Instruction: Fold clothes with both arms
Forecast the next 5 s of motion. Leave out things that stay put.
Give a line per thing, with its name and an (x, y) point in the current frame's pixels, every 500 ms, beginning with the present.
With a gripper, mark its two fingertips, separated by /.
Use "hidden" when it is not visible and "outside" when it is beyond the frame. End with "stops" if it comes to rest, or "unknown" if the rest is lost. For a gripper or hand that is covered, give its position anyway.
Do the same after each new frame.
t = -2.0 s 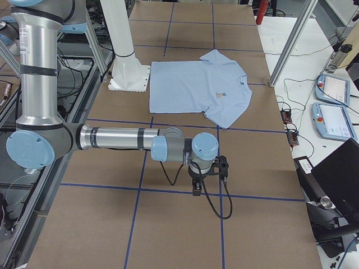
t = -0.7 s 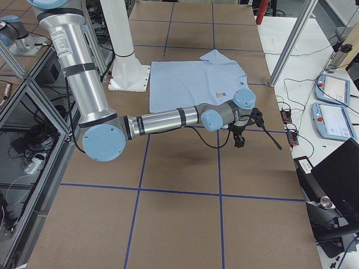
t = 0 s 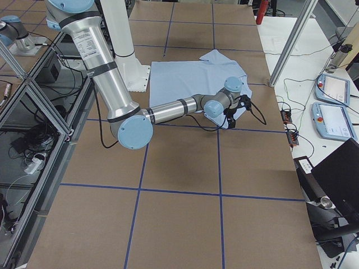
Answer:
robot's left gripper: outside/(215, 1) outside/(215, 1) outside/(216, 1) outside/(216, 1) outside/(216, 1) outside/(217, 1) outside/(218, 1) outside/(223, 4) (224, 17)/(224, 21) (217, 40)/(219, 45) (213, 49)/(216, 54)
robot's right gripper: (225, 115)/(230, 128) (223, 119)/(227, 131) (223, 123)/(226, 132) (225, 125)/(225, 127) (227, 116)/(227, 116) (225, 95)/(226, 95) (232, 88)/(233, 89) (231, 82)/(234, 90) (229, 80)/(230, 91) (231, 95)/(233, 106) (229, 100)/(233, 111)

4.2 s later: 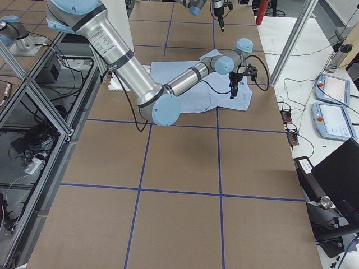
robot's left gripper: (221, 28)/(223, 32) (214, 47)/(216, 52) (214, 49)/(216, 54) (214, 48)/(216, 53) (214, 50)/(216, 53) (215, 52)/(215, 52) (217, 52)/(217, 52) (223, 63)/(223, 63) (223, 72)/(223, 72) (222, 73)/(222, 73) (219, 70)/(221, 75)
robot's right gripper: (230, 87)/(231, 98) (230, 99)/(233, 111) (229, 100)/(232, 111) (228, 100)/(232, 111) (228, 100)/(231, 112) (228, 101)/(231, 112) (227, 102)/(231, 113) (226, 102)/(230, 113) (225, 103)/(228, 115) (224, 104)/(227, 115) (221, 102)/(224, 114)

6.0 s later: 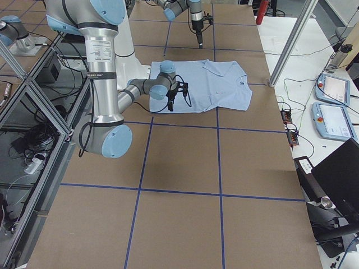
robot's left gripper: (199, 44)/(201, 49) (199, 43)/(200, 48) (199, 43)/(200, 47) (199, 43)/(200, 48) (199, 43)/(200, 48) (198, 43)/(199, 48) (179, 47)/(181, 52) (160, 56)/(163, 62) (156, 59)/(159, 65) (155, 59)/(158, 65) (154, 60)/(156, 65)
robot's right gripper: (173, 100)/(171, 111) (158, 103)/(156, 114) (155, 105)/(153, 116) (155, 106)/(153, 115) (154, 111)/(154, 112) (155, 110)/(155, 110) (156, 106)/(156, 106) (157, 104)/(157, 105) stops

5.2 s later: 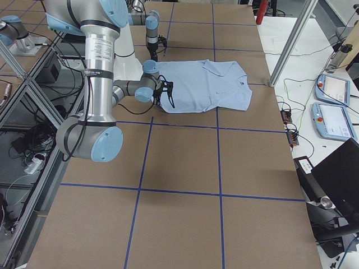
light blue t-shirt: (201, 86) (201, 86) (201, 86) (200, 85) (200, 85) (197, 85) (193, 85) (196, 85) (203, 85) (207, 86) (210, 86)
robot's left gripper: (153, 60)/(155, 66) (152, 62)/(154, 67) (152, 63)/(153, 66) (153, 63)/(153, 63) (153, 58)/(153, 58) (153, 54)/(153, 54) (150, 50)/(150, 50) (159, 47)/(159, 47) (180, 44)/(180, 44) (200, 42)/(200, 42) (214, 48)/(214, 49)
robot's right gripper: (159, 104)/(159, 104) (159, 105)/(159, 105) (160, 105)/(160, 105) (160, 105)/(160, 105) (160, 104)/(160, 104) (152, 98)/(152, 98) (140, 92)/(140, 92) (154, 89)/(154, 89) (183, 86)/(183, 87) (208, 87)/(208, 87) (223, 91)/(223, 92)

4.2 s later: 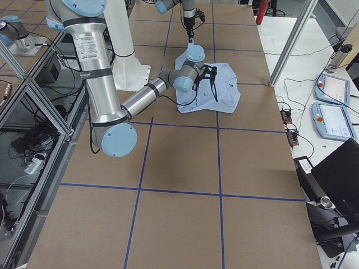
light blue t-shirt: (206, 86) (209, 86) (212, 86) stops
robot's left gripper: (190, 43)/(190, 43) (207, 43)/(208, 44) (218, 53)/(218, 53) (224, 57)/(224, 57) (227, 60)/(227, 60) (226, 60)/(227, 61) (225, 56)/(228, 62) (222, 51)/(226, 57) (221, 49)/(225, 55) stops
robot's right gripper: (196, 86)/(196, 87) (217, 88)/(217, 88) (225, 94)/(225, 95) (230, 98)/(230, 98) (234, 100)/(234, 100) (234, 101)/(234, 101) (232, 98)/(230, 108) (214, 95)/(211, 107) (199, 102)/(197, 114) (195, 104)/(192, 114) (192, 106)/(192, 110)

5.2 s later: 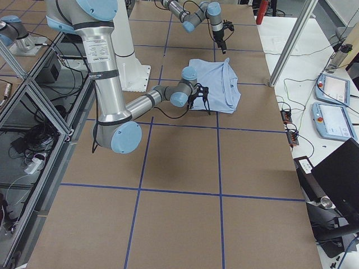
light blue t-shirt: (213, 86) (199, 91) (184, 96) (180, 97) (179, 98) (179, 98) (179, 98) (179, 98) (180, 97) (180, 96) (181, 94)
robot's left gripper: (220, 49)/(224, 54) (220, 48)/(224, 54) (218, 49)/(223, 55) (212, 53)/(216, 58) (192, 59)/(197, 64) (178, 66)/(183, 70) (177, 67)/(182, 71) (177, 67)/(181, 71) (178, 69)/(179, 71) (178, 69)/(178, 69) (187, 63)/(187, 63)
robot's right gripper: (191, 107)/(191, 107) (176, 107)/(175, 107) (148, 106)/(148, 107) (143, 101)/(142, 105) (165, 88)/(162, 101) (172, 87)/(169, 100) stops

